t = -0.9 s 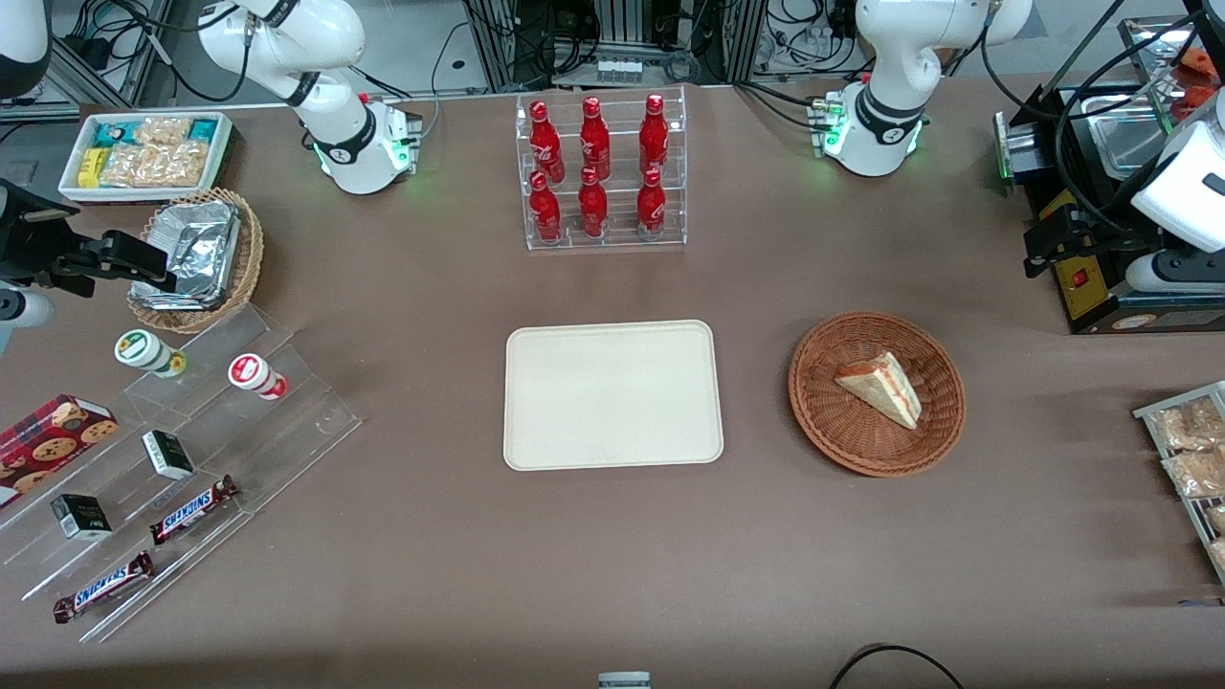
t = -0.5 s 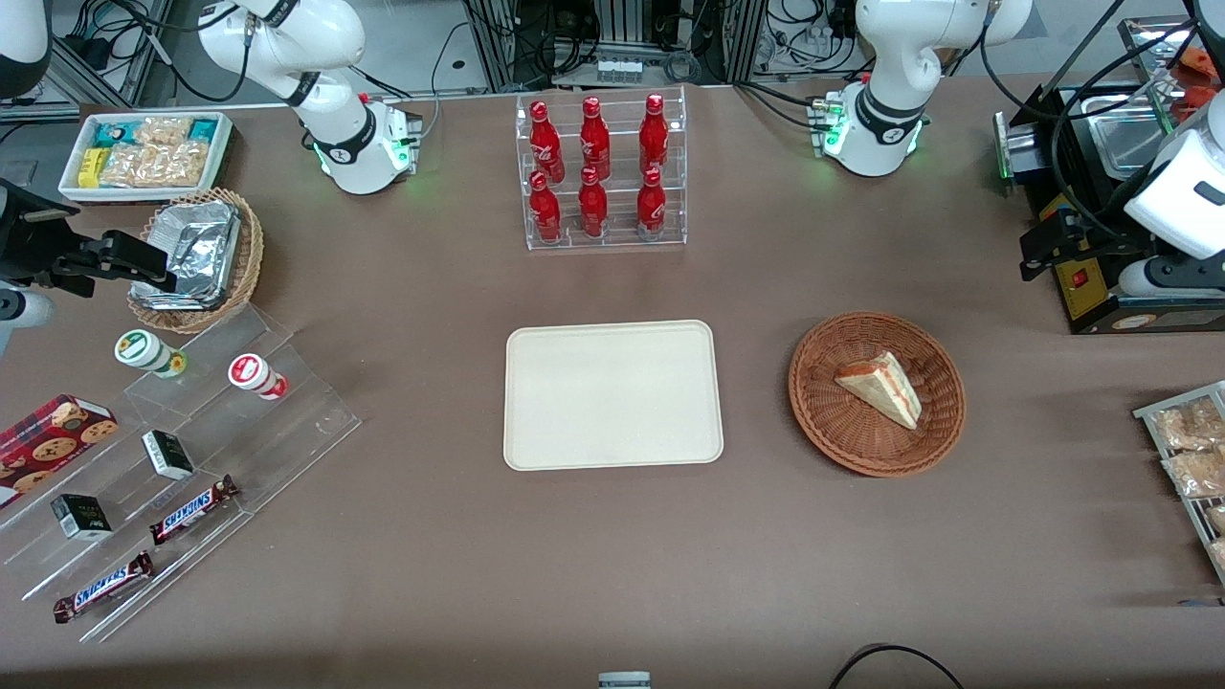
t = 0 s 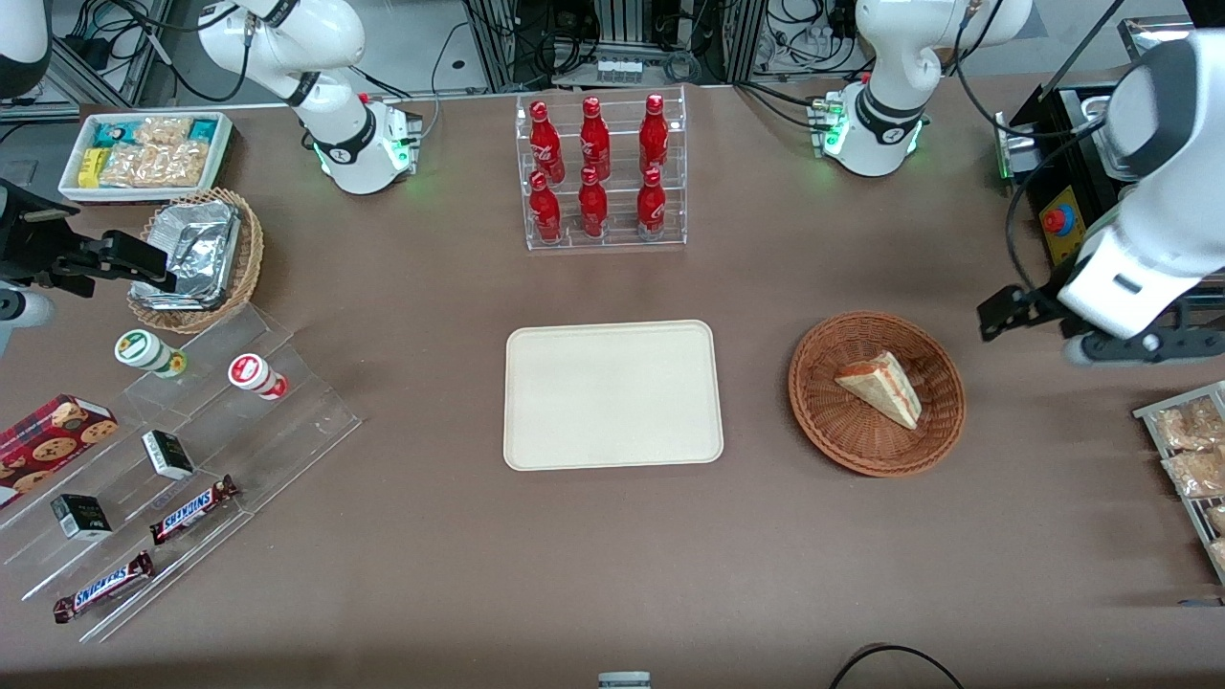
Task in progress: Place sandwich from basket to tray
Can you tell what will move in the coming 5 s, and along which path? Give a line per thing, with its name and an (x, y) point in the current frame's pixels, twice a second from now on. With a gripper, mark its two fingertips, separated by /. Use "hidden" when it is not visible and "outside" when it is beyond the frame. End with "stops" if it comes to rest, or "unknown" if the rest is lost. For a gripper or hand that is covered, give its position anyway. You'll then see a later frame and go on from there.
triangular sandwich: (882, 389) (882, 389) (882, 389) (882, 389) (882, 389) (882, 389) (890, 385) (782, 385) (667, 385) (614, 386) (608, 388)
gripper: (986, 335)/(1059, 331) (941, 379)/(997, 360) (920, 376)/(962, 346) (894, 387)/(926, 351) (875, 389)/(905, 353) (867, 387)/(892, 355) (881, 376)/(892, 363) (798, 347)/(808, 341) (647, 347)/(658, 346) (603, 358)/(613, 359) (604, 368)/(614, 367)

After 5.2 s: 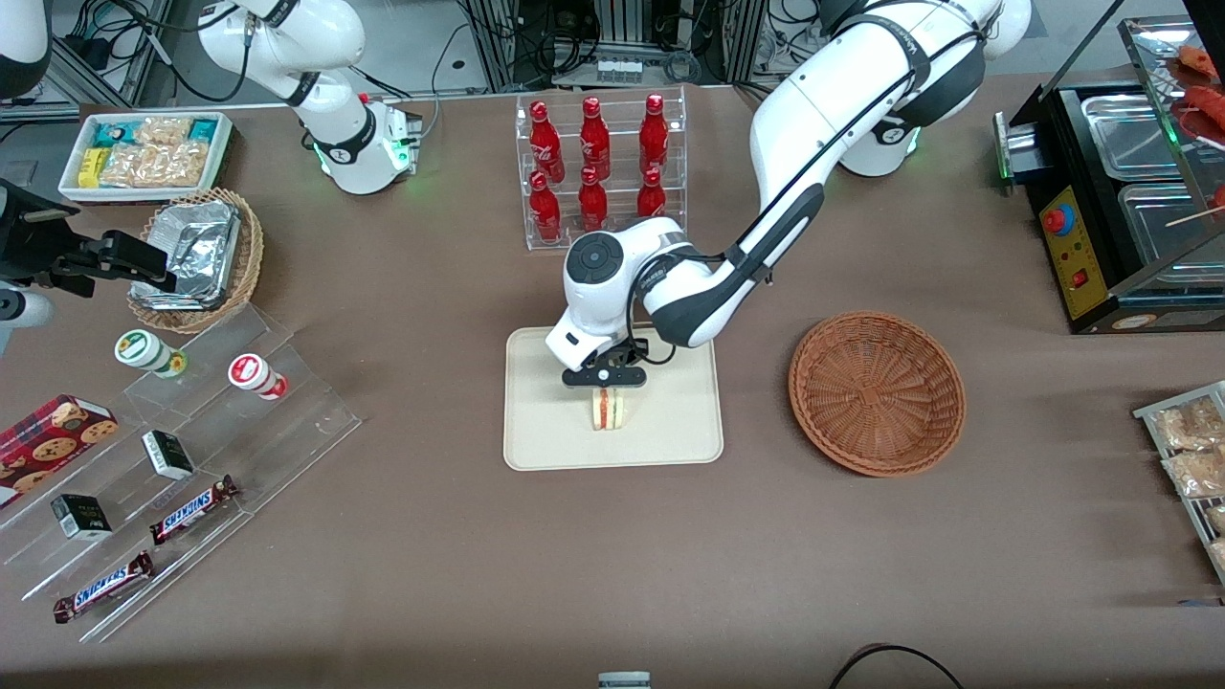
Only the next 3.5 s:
gripper: (603, 369)/(614, 369) (581, 373)/(630, 370) (650, 372)/(712, 351) (845, 340)/(916, 319) (957, 288)/(1035, 283) (1038, 257)/(1118, 256) (1051, 282)/(1136, 285) (1055, 285)/(1139, 286)

